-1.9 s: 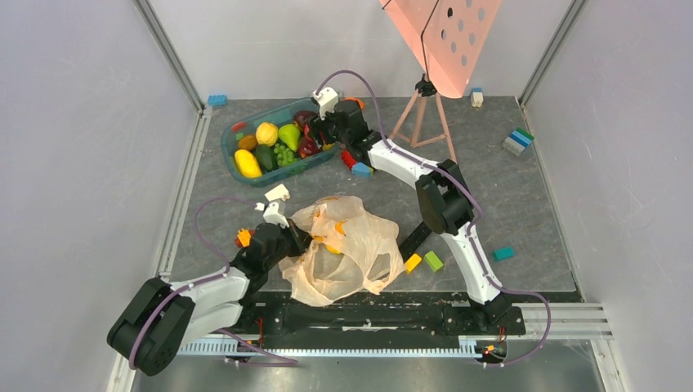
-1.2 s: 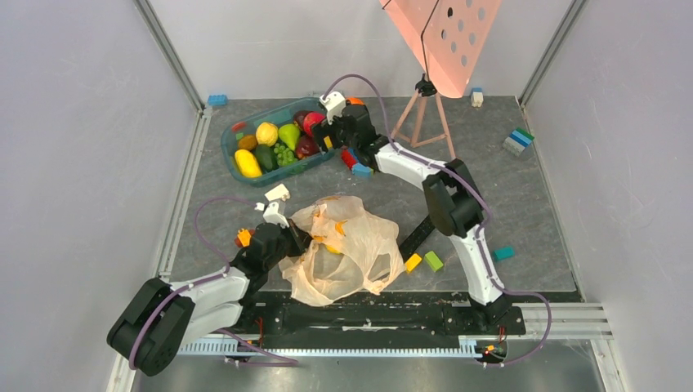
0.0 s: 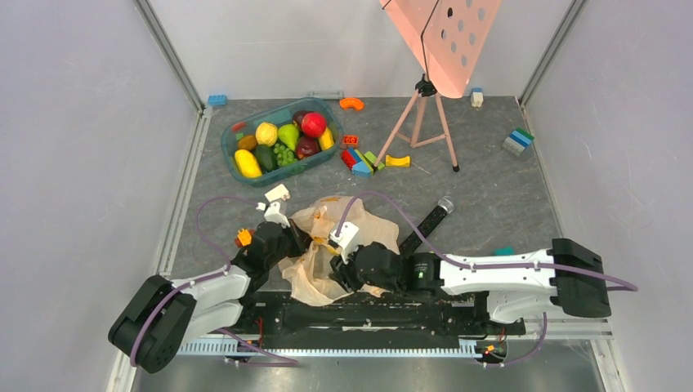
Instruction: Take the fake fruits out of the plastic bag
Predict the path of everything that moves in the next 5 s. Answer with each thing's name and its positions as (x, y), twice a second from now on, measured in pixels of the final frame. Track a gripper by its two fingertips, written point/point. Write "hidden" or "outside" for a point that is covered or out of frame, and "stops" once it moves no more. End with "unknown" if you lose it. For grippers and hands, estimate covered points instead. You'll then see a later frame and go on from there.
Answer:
yellow lemon: (334, 247) hidden hidden hidden (336, 250) (336, 249) hidden (338, 228) (347, 219) (344, 209) (306, 191)
robot's right gripper: (330, 273)/(336, 265) (341, 268)/(348, 261) (334, 252)/(352, 239) (330, 240)/(357, 224) (329, 243)/(356, 227) (325, 242)/(350, 228) (330, 241)/(348, 229) (332, 247)/(349, 234) (341, 234)/(359, 220) (339, 225)/(357, 209) (303, 208)/(317, 189)

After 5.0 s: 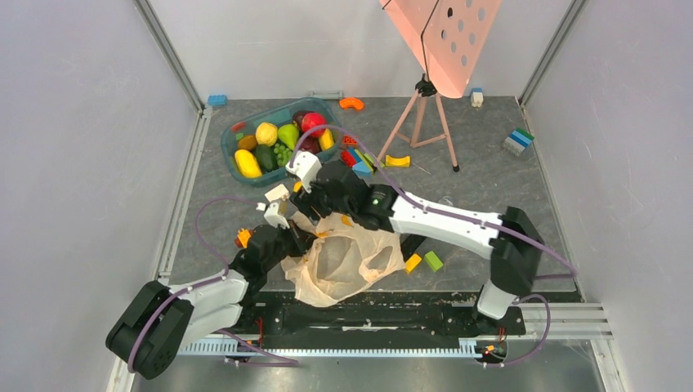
yellow lemon: (302, 189) (297, 159) (292, 138) (287, 136) (281, 139) (276, 142) (276, 142) (277, 142) (282, 142) (293, 143) (297, 144)
red apple: (313, 123) (313, 123) (314, 123) (315, 123) hidden (312, 129) (312, 128) (313, 128) (319, 128) (331, 132) (335, 135)
teal fruit bin: (281, 142) (281, 142) (281, 142) (281, 142) (281, 142) (281, 142) (281, 142) (282, 142) (289, 142) (300, 144) (303, 145)
robot's right gripper: (302, 206)/(316, 187) (286, 169)/(300, 153) (287, 145)/(302, 132) (279, 143)/(295, 135) (276, 144)/(299, 132) (279, 112)/(305, 100) (308, 133)/(325, 127) (308, 143)/(326, 136) (316, 148)/(335, 138) (330, 160)/(349, 150) (330, 166)/(351, 151)

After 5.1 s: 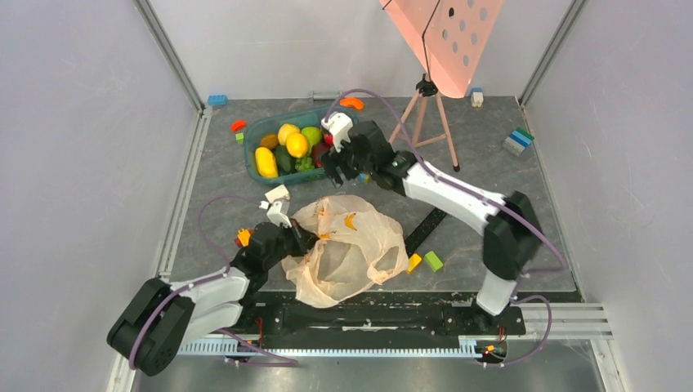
translucent plastic bag: (344, 250) (344, 244) (344, 243) (343, 241) (343, 241) (342, 237) (344, 239) (345, 240) (347, 239) (350, 238) (351, 234)
robot's left gripper: (319, 235)/(319, 235) (322, 222)/(322, 222) (323, 219)/(323, 219) (316, 213)/(316, 213) (314, 215)/(314, 215) (301, 206)/(316, 205) (302, 180)/(319, 178) (322, 169)/(336, 165) (331, 177)/(340, 174) (336, 187)/(346, 185) (342, 194)/(349, 192)
robot's right gripper: (327, 174)/(346, 155) (341, 245)/(352, 222) (335, 269)/(340, 253) (346, 257)/(353, 245) (341, 245)/(350, 231) (340, 232)/(350, 219) (341, 226)/(351, 212) (335, 223)/(344, 209) (340, 221)/(348, 205) (344, 217)/(352, 201) (344, 216)/(349, 200)

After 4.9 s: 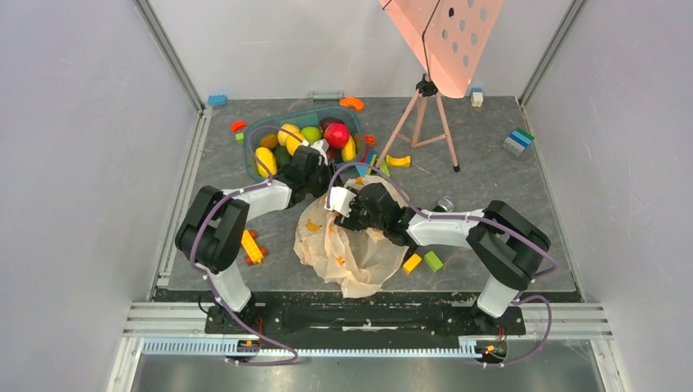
translucent plastic bag: (351, 235) (350, 232) (353, 233) (359, 237) (362, 240) (362, 242) (361, 244) (357, 248) (358, 256) (358, 264) (357, 267)
red grape bunch: hidden hidden hidden hidden (363, 236) (366, 239) (369, 242) (367, 225) (346, 190) (329, 169) (319, 155)
robot's left gripper: (340, 192)/(348, 191) (345, 194)/(348, 193) (348, 194)/(348, 194) (357, 201)/(357, 201) (346, 194)/(346, 194) (345, 199)/(345, 199) (342, 203)/(342, 203) (340, 211)/(340, 211) (335, 220)/(335, 220) (327, 223)/(327, 223) (322, 224)/(322, 224)
robot's right gripper: (345, 218)/(350, 201) (344, 209)/(348, 198) (351, 203)/(351, 203) (363, 215)/(363, 215) (371, 236)/(371, 235) (380, 242)/(380, 242) (377, 238)/(377, 238) (374, 219)/(374, 219) (355, 181)/(355, 181) (339, 161)/(339, 161) (322, 139)/(322, 139)

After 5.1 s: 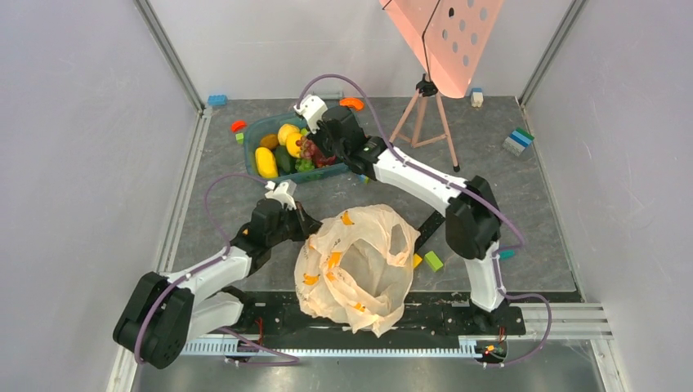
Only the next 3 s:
translucent plastic bag: (356, 267) (354, 269) (353, 264) (337, 208) (324, 165) (326, 181) (334, 216)
robot's left gripper: (322, 224)/(322, 224) (319, 223)/(319, 223) (318, 218)/(318, 218) (322, 142)/(322, 142) (309, 130)/(331, 139) (297, 154)/(323, 161) (278, 199)/(306, 200)
robot's right gripper: (319, 138)/(319, 138) (306, 131)/(317, 121) (323, 141)/(344, 123) (389, 163)/(422, 145) (416, 183)/(451, 169) (422, 194)/(457, 181) (435, 205)/(469, 198)

